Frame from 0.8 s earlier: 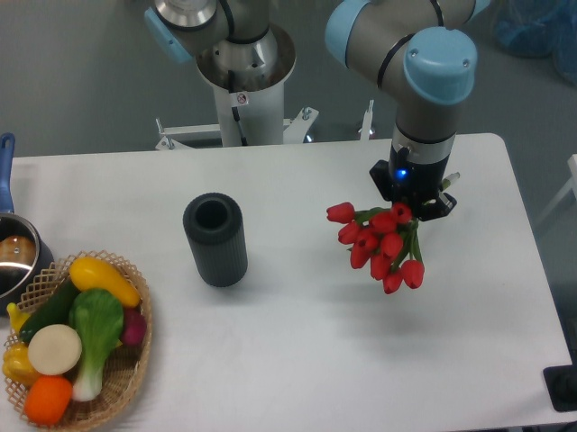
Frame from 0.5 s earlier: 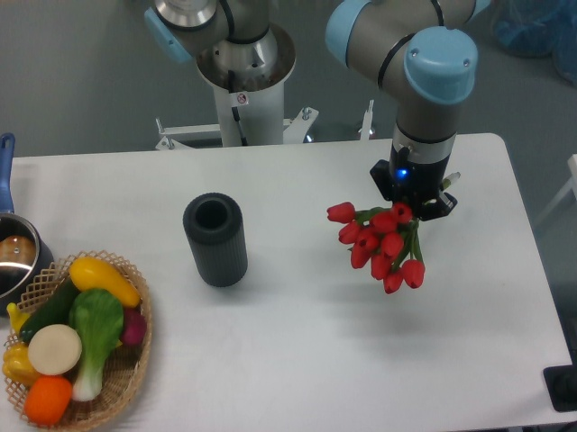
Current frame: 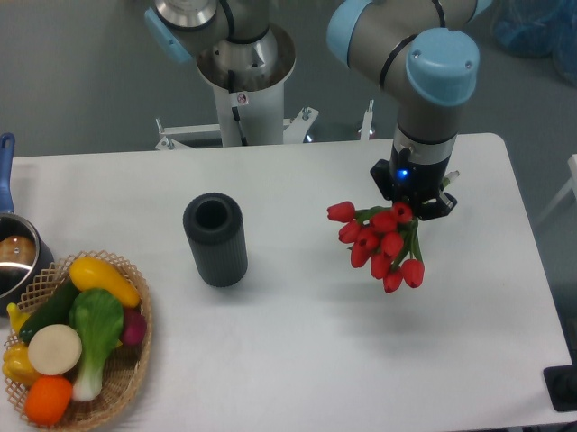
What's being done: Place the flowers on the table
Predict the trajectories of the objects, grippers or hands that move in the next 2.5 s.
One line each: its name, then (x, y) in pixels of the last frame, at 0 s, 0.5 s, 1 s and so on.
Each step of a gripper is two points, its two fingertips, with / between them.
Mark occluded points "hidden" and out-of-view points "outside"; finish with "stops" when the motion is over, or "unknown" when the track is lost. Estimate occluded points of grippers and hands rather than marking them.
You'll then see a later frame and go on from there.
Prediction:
red tulip bouquet: (388, 237) (382, 250) (376, 267) (372, 282) (371, 288) (371, 288)
gripper: (406, 220)/(403, 218) (401, 234)/(399, 232) (392, 254)/(389, 252) (398, 267)/(378, 252) (409, 270)/(369, 240) (421, 265)/(378, 236)

